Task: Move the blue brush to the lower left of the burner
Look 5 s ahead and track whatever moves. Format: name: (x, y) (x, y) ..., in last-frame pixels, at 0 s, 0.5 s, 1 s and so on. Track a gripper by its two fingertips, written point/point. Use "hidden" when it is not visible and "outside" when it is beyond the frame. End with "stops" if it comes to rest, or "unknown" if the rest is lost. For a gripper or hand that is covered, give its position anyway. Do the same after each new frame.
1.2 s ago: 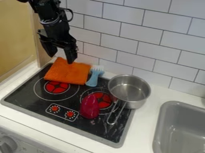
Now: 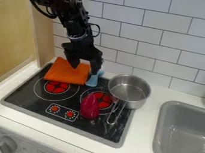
blue brush: (95, 76) (95, 76) (95, 76) (95, 76) (96, 76) (97, 77) (89, 73) (68, 66) (40, 74) (15, 85) (9, 94)
orange cloth: (68, 72) (68, 72) (69, 72) (70, 72) (71, 72) (72, 72) stops
black robot gripper: (75, 68)/(94, 75) (80, 70)/(99, 77) (85, 72)/(103, 79) (88, 73)/(104, 79) (89, 73)/(103, 78) (90, 73)/(104, 78) (83, 69)/(98, 73) (61, 61)/(76, 65) (34, 68)/(50, 72) (9, 79)/(26, 82) (4, 88)/(20, 91)

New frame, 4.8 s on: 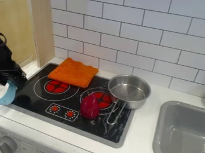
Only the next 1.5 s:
blue brush: (9, 91) (9, 98) (12, 100) (14, 99)
black robot gripper: (3, 86)/(19, 89) (4, 90)/(21, 94) (5, 92)/(25, 97) (6, 93)/(28, 98)

